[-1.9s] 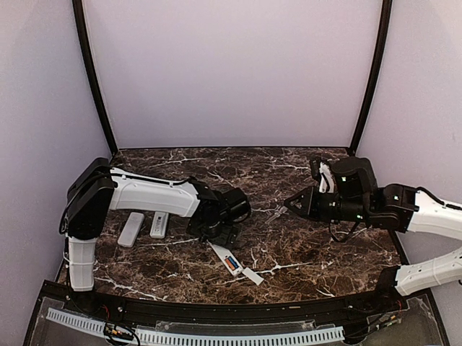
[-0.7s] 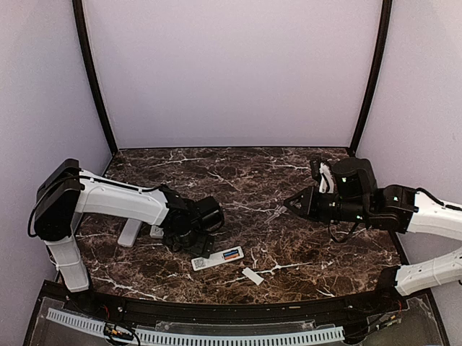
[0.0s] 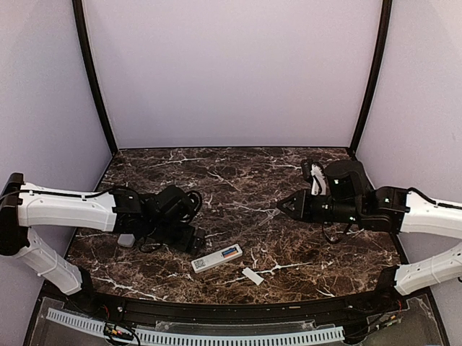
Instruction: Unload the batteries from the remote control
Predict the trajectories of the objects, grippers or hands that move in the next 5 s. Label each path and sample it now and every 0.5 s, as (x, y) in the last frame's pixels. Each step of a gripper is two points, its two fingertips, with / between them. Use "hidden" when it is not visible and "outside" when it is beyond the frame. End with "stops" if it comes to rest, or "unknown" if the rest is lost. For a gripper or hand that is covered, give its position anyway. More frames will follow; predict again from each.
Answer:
white remote with open battery bay: (217, 258) (217, 258) (217, 258) (217, 258) (226, 258) (235, 258) (236, 260) (232, 262) stops
orange battery: (230, 254) (230, 254) (230, 254) (230, 254) (239, 254) (248, 254) (249, 256) (246, 258) stops
blue battery: (229, 251) (229, 251) (229, 251) (229, 251) (237, 251) (247, 251) (248, 253) (245, 255) stops
thin clear-handled screwdriver: (267, 219) (255, 229) (253, 230) (253, 230) (254, 232) (256, 233) (261, 236) (265, 238) stops
robot's left gripper: (177, 234)/(204, 244) (183, 245)/(206, 258) (188, 255)/(208, 269) (194, 261)/(209, 273) (197, 266)/(205, 275) (208, 266)/(214, 276) (210, 262)/(215, 273) stops
robot's right gripper: (278, 205)/(281, 205) (263, 216)/(265, 216) (260, 220)/(263, 220) (256, 220)/(259, 220) (256, 222)/(259, 222) (260, 218)/(263, 218) (270, 223)/(273, 222) (271, 226)/(274, 226) (270, 230)/(273, 230) stops

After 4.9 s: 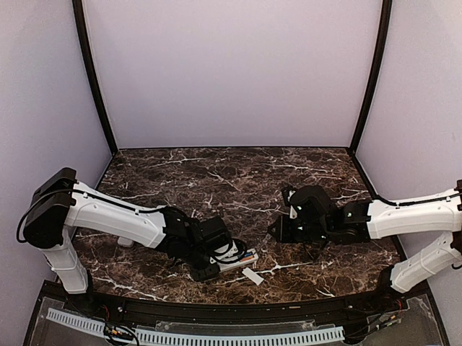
robot's right gripper: (269, 231)/(272, 231) (270, 232)/(273, 233) (270, 233)/(273, 233) (272, 234)/(275, 235) (271, 230)/(273, 231) (278, 232)/(281, 233) (278, 232)/(281, 234) (277, 230)/(280, 231) (274, 231)/(276, 232) (273, 231)/(276, 233) (273, 237)/(276, 238)

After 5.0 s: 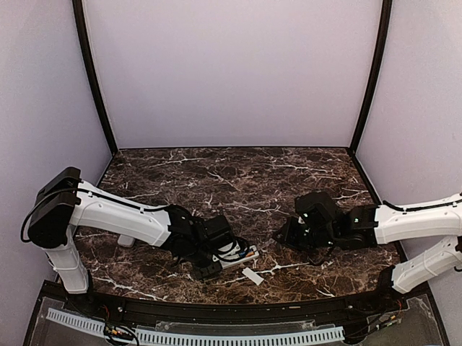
orange battery: (248, 254) (245, 253) (243, 279) stops
thin clear-handled screwdriver: (266, 244) (256, 241) (258, 245) (265, 240) (269, 238) (269, 240) (267, 240) (265, 240) (262, 238) (257, 236) (265, 238)
robot's right gripper: (273, 237)/(276, 238) (267, 235)/(270, 237) (267, 239)/(270, 241) (276, 234)/(279, 236) (280, 227)/(283, 229) (277, 232)/(280, 233) (275, 232)/(278, 233) (274, 232)/(277, 233) (268, 230)/(271, 232) (266, 229)/(269, 230) (275, 231)/(278, 233)

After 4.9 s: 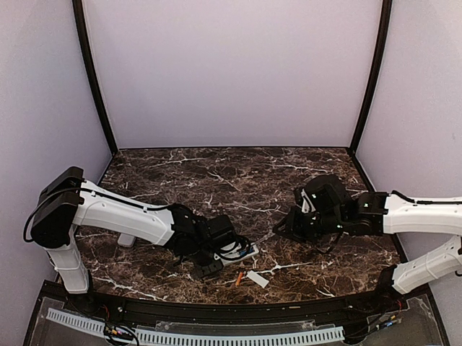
thin clear-handled screwdriver: (264, 238) (266, 240) (264, 241) (259, 241) (260, 238) (259, 236) (263, 232) (269, 228) (272, 226) (264, 230) (257, 232)
robot's left gripper: (210, 258)/(215, 268) (210, 257)/(215, 268) (210, 257)/(215, 268) (210, 257)/(215, 268) (210, 257)/(215, 268) (210, 257)/(215, 268) (209, 252)/(217, 269) (206, 245)/(219, 269) (194, 221)/(216, 241) (162, 203)/(190, 207) (148, 207)/(174, 205)
robot's right gripper: (274, 230)/(277, 231) (276, 234)/(279, 235) (271, 233)/(274, 234) (261, 235)/(264, 236) (269, 230)/(272, 231) (269, 229)/(272, 229) (273, 223)/(276, 223) (282, 221)/(285, 222) (286, 217)/(289, 218) (274, 222)/(276, 223) (267, 223)/(276, 228)

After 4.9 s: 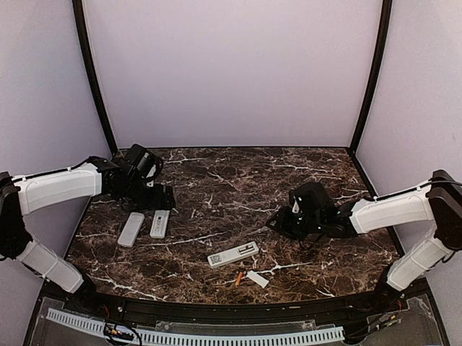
closed white remote with label: (160, 222) (160, 222) (160, 222) (160, 222) (160, 222) (156, 230) (162, 235) (172, 238) (181, 241) (183, 237) (201, 228)
robot's left gripper: (149, 206)/(175, 205) (145, 212)/(171, 211) (149, 208)/(173, 207) (152, 207)/(172, 207) (154, 211)/(170, 210) (150, 217)/(163, 214) (151, 234)/(165, 228) (166, 232)/(179, 223) (172, 232)/(185, 222) (173, 227)/(185, 217) (166, 223)/(189, 207)
robot's right gripper: (267, 223)/(274, 227) (267, 222)/(285, 232) (277, 218)/(297, 229) (280, 220)/(301, 232) (281, 221)/(301, 233) (282, 224)/(302, 235) (262, 224)/(283, 230) (196, 237)/(216, 237) (175, 245)/(192, 245) (181, 246)/(187, 247) (198, 247)/(203, 248)

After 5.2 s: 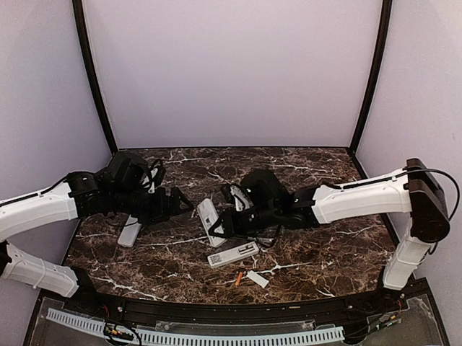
closed white remote with label: (212, 223) (218, 221) (215, 231) (212, 238) (212, 237) (212, 237) (210, 230) (207, 221) stops
robot's left gripper: (170, 217)/(193, 208) (190, 219)/(199, 220) (198, 224)/(198, 224) (200, 228)/(199, 228) (201, 232)/(200, 231) (202, 234)/(203, 233) (199, 221)/(201, 218) stops
robot's right gripper: (210, 233)/(215, 233) (223, 236)/(226, 235) (222, 244)/(223, 244) (220, 251)/(221, 250) (221, 252)/(222, 251) (222, 239)/(230, 236) (241, 211)/(254, 217) (226, 220)/(238, 226) (225, 219)/(233, 223) (224, 220)/(232, 224) (222, 221)/(230, 225)

